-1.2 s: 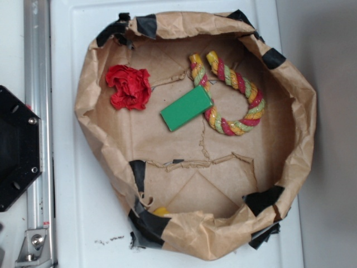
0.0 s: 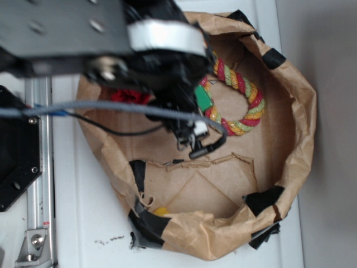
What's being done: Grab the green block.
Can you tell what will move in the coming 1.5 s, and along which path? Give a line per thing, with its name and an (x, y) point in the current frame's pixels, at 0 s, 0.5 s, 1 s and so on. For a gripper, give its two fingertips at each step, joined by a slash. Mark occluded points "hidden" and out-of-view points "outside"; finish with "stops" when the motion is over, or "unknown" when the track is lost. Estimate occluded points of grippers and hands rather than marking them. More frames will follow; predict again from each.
robot's right gripper: (176, 63)/(199, 118) (187, 94)/(200, 143) (192, 66)/(205, 112) (204, 82)/(213, 117)

